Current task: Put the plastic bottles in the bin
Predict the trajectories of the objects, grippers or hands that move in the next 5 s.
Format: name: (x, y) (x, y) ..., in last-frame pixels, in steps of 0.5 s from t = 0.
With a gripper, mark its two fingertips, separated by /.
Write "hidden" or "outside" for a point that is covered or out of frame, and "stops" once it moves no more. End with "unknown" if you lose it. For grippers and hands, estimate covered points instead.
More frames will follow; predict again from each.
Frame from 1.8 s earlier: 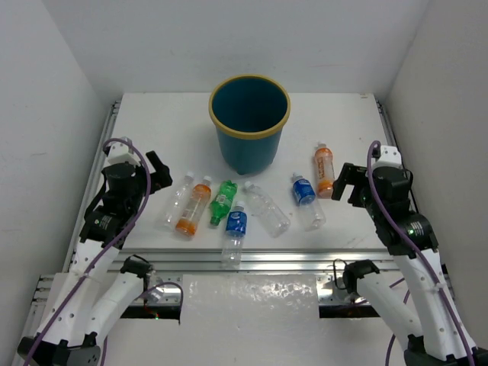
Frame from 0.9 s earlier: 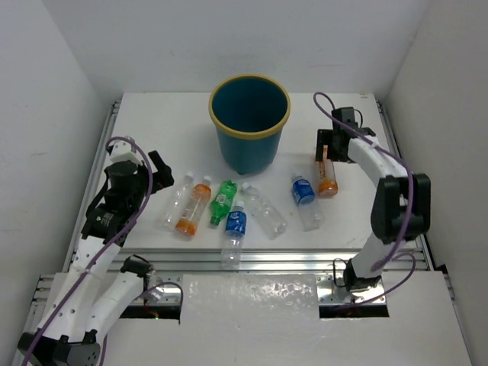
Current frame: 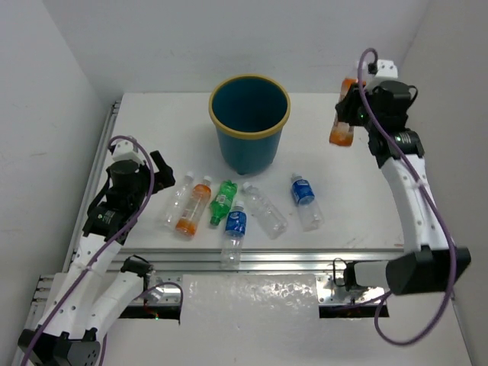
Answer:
orange-label bottle A: (347, 105) (290, 115) (244, 122) (236, 121) (247, 130) (255, 136) stops
clear bottle A: (176, 202) (176, 202) (176, 202) (174, 204) (160, 136) (179, 77) (237, 74) (250, 114) (244, 124) stops
blue-label bottle A: (307, 202) (307, 202) (307, 202) (307, 202) (307, 202) (307, 202) (307, 202) (306, 202) (303, 201) (302, 190) (289, 183)
robot's left gripper: (142, 177)/(169, 168) (150, 179)/(177, 171) (157, 183)/(183, 176) (165, 201)/(185, 197) (151, 180)/(159, 177) (159, 58)/(168, 55) (243, 71)/(251, 71) (234, 59)/(261, 59) (187, 109)/(212, 111) (209, 160)/(229, 162) (260, 188)/(274, 199)
robot's right gripper: (340, 105)/(351, 106) (268, 56)/(275, 53) (251, 79)/(270, 71) (281, 145)/(301, 130) (293, 156)/(316, 144) (307, 177)/(334, 175) (314, 188)/(342, 188) (306, 196)/(332, 195) (304, 207)/(320, 206) (310, 202)/(314, 202) (287, 197)/(290, 194)

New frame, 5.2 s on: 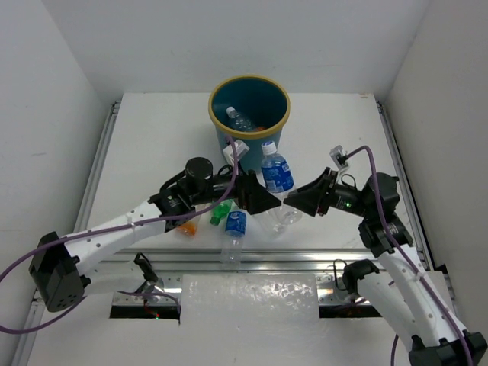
blue-label bottle A: (280, 183) (276, 185) (245, 70) (243, 79) (246, 107) stops
clear bottle B: (267, 210) (267, 210) (267, 210) (267, 210) (269, 208) (280, 198) (276, 191) (270, 190) (266, 136) (266, 103) (264, 100)
robot's left gripper: (268, 190)/(281, 201) (280, 185)/(283, 190) (238, 50)/(251, 48) (237, 82)/(262, 81) (187, 86)/(218, 82) (229, 172)/(249, 177) (264, 177)/(276, 192) (269, 176)/(282, 190) (271, 131)/(283, 137) (253, 54)/(277, 53) (227, 58)/(258, 56)
robot's right gripper: (285, 199)/(287, 195) (283, 206)/(286, 194) (293, 189)/(313, 183) (278, 205)/(299, 199) (267, 214)/(280, 208) (285, 210)/(289, 208) (278, 203)/(282, 199) (271, 203)/(274, 198) (280, 196)/(298, 184) (302, 198)/(326, 192) (272, 208)/(296, 205)

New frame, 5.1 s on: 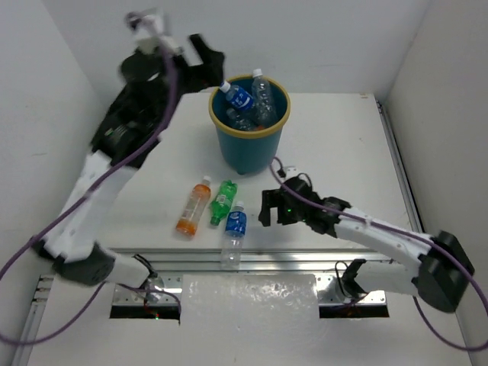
blue-label bottle B: (234, 235) (239, 235) (262, 227) (276, 209) (255, 195) (245, 129) (237, 91) (230, 113) stops
green bottle: (223, 202) (223, 202) (223, 202) (223, 202) (223, 202) (223, 202) (223, 202) (223, 202) (225, 202) (237, 202) (254, 206)
robot's left gripper: (187, 59)/(221, 53) (156, 145)/(187, 141) (183, 166)/(209, 168) (256, 201)/(265, 213) (269, 200)/(271, 207) (219, 70)/(232, 68) (230, 82)/(258, 81) (132, 79)/(168, 68) (124, 134)/(159, 127) (167, 154)/(196, 154) (217, 188)/(235, 189)
robot's right gripper: (260, 216)/(284, 213) (223, 232)/(249, 229) (264, 242)/(277, 241) (268, 226)/(276, 217) (250, 232)/(257, 220) (297, 209)/(319, 203) (290, 215)/(316, 207) (225, 205)/(252, 199) (213, 202)/(236, 202) (242, 215)/(255, 214) (256, 214)/(267, 208)

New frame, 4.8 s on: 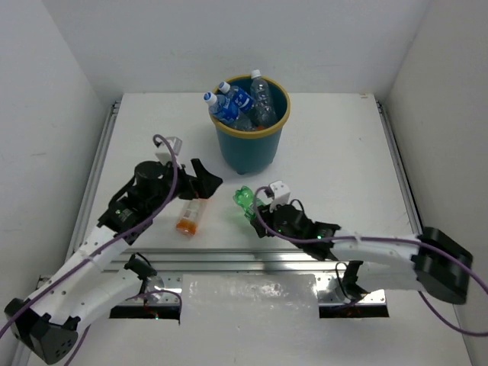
green bottle: (251, 206) (258, 206) (259, 209) (248, 142) (247, 91) (258, 107) (253, 109) (251, 110) (251, 110) (254, 110) (255, 112)
orange-label bottle B: (194, 207) (194, 207) (194, 207) (194, 207) (194, 207) (194, 207) (194, 207) (196, 207) (212, 206) (237, 113) (251, 83)
robot's left gripper: (199, 178)/(222, 179) (232, 189)/(244, 191) (257, 200)/(262, 202) (248, 156)/(258, 158) (231, 51)/(248, 48) (240, 71)/(266, 69) (169, 103)/(201, 98) (185, 195)/(211, 195) (202, 206)/(214, 205) (236, 96)/(250, 97) (255, 61)/(268, 61)
robot's right gripper: (253, 220)/(265, 214) (261, 219)/(271, 211) (254, 223)/(263, 214) (264, 212)/(285, 198) (296, 211)/(321, 202) (301, 216)/(327, 206) (297, 218)/(323, 209) (290, 222)/(313, 211) (287, 226)/(309, 214) (295, 216)/(319, 206) (300, 216)/(325, 207)

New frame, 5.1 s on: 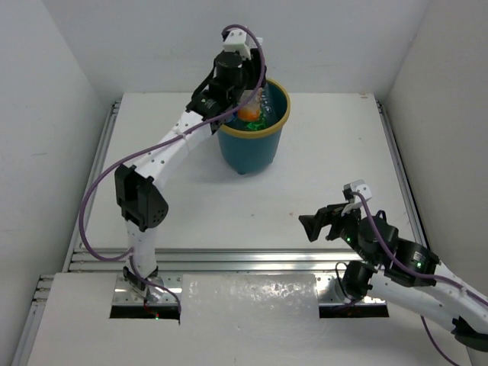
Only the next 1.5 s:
orange-label bottle B: (252, 84) (262, 102) stops
robot's left gripper: (252, 65)/(265, 65) (252, 65)/(276, 67) (245, 64)/(274, 66) (122, 138)/(153, 124)
robot's right gripper: (301, 216)/(326, 206) (302, 216)/(326, 207) (301, 216)/(326, 207) (332, 191)/(366, 186)

